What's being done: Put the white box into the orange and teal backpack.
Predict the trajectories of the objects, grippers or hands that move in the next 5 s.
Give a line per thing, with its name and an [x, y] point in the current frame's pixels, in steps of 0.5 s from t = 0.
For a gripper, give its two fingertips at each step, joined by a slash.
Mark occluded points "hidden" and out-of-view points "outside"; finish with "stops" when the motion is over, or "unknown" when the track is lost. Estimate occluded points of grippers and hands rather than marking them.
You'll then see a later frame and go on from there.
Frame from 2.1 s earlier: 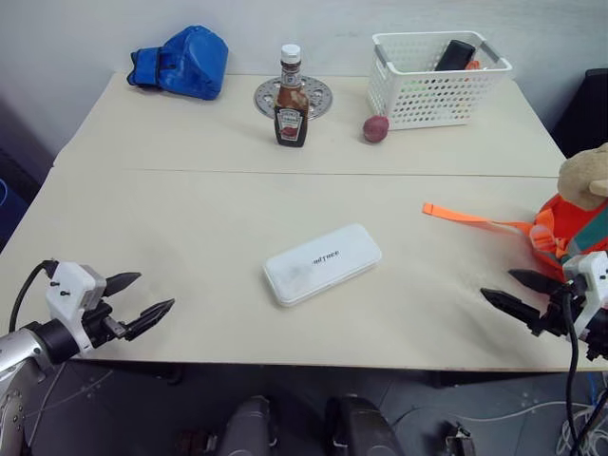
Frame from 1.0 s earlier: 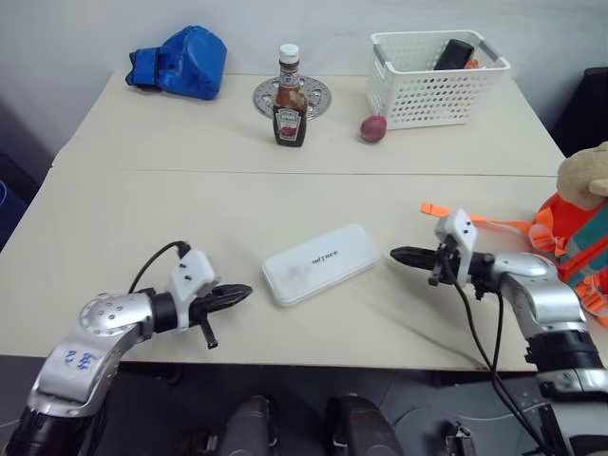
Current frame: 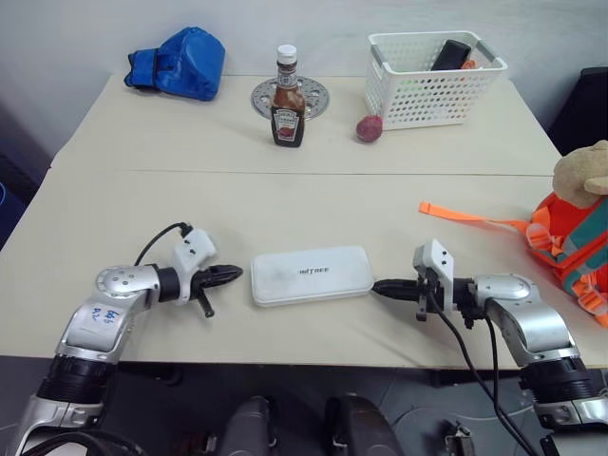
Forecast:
white flat box: [312, 276] [312, 276] [317, 275] [321, 272] [315, 274] [314, 267] [314, 261] [310, 259] [300, 205] [301, 202] [298, 201]
left gripper: [243, 272]/[238, 268] [244, 283]/[231, 275] [278, 266]/[264, 271] [289, 258]/[276, 267] [275, 270]/[266, 274] [300, 269]/[288, 274] [301, 263]/[290, 269] [294, 264]/[283, 269] [289, 219]/[280, 226] stops
right gripper: [371, 289]/[374, 284] [378, 274]/[382, 270] [375, 276]/[379, 273] [379, 279]/[383, 275] [373, 281]/[377, 278] [370, 283]/[374, 279] [370, 284]/[374, 281] [374, 286]/[378, 283] [528, 292]/[569, 281] [557, 261]/[591, 258] [550, 223]/[576, 228]

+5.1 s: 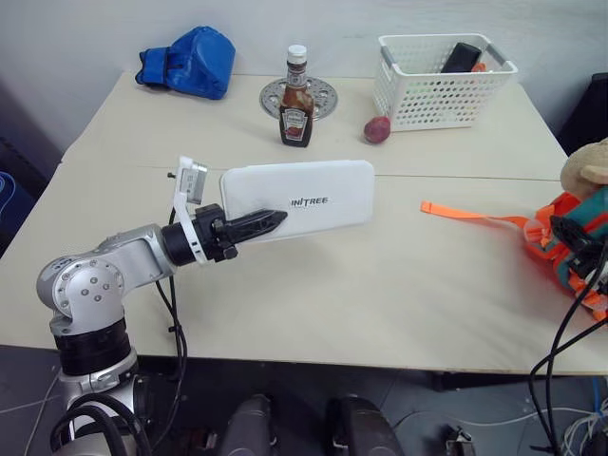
white flat box: [297, 200] [263, 176] [249, 160] [273, 162] [284, 170] [292, 169] [303, 171] [358, 199] hidden hidden hidden
orange and teal backpack: [588, 237] [547, 216] [501, 210] [459, 229] [443, 237] [445, 238] [445, 239] [440, 241] [435, 239] [431, 236] [430, 233]
beige plush keychain: [590, 172] [495, 173] [412, 190] [378, 226] [365, 239] [363, 238] [361, 239] [355, 245] [351, 243] [349, 240] [347, 237]
left gripper: [288, 214]/[278, 221] [258, 189]/[250, 198] [243, 177]/[236, 184] [258, 184]/[251, 187] [265, 193]/[257, 193] [273, 189]/[265, 189] [285, 190]/[277, 189] [343, 219]/[336, 214] [345, 226]/[341, 196] [318, 209]/[313, 176] [320, 203]/[314, 187]
right gripper: [549, 216]/[573, 221] [474, 232]/[496, 231] [418, 260]/[436, 253] [413, 301]/[427, 287] [408, 317]/[421, 300] [405, 321]/[418, 304] [402, 326]/[415, 309] [395, 328]/[409, 311] [387, 323]/[400, 306] [378, 315]/[391, 299] [372, 309]/[385, 294]

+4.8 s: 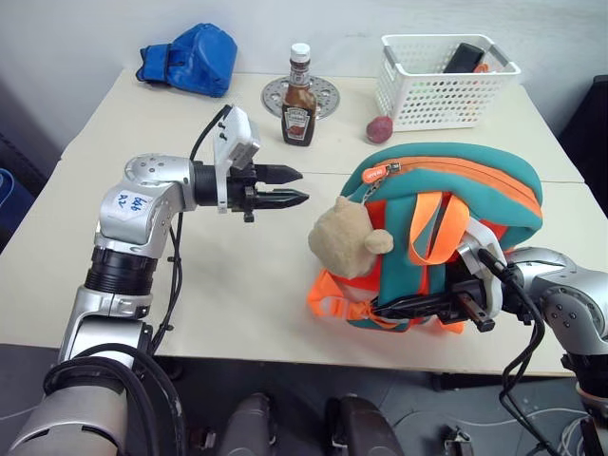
orange and teal backpack: [430, 234] [429, 232] [427, 235] [425, 231] [424, 232] [419, 231] [412, 227] [408, 231] [404, 235] [398, 236] [398, 231]
beige plush keychain: [347, 237] [347, 236] [342, 236] [347, 233] [351, 239] [328, 213] [288, 167] [277, 196] [266, 226] [267, 260] [273, 256]
left gripper: [310, 197]/[303, 176] [334, 212]/[332, 204] [342, 199]/[340, 193] [342, 223]/[339, 194] [346, 247]/[341, 211] [319, 215]/[315, 191] [274, 162]/[271, 146] [265, 191]/[263, 178] [256, 221]/[255, 210] [253, 259]/[250, 243] [238, 264]/[232, 239]
right gripper: [373, 311]/[387, 295] [370, 307]/[383, 293] [369, 314]/[382, 299] [367, 307]/[380, 293] [365, 304]/[378, 290] [364, 304]/[377, 290] [363, 304]/[376, 290] [363, 308]/[377, 294] [364, 312]/[377, 298] [371, 313]/[384, 297] [409, 303]/[418, 281]

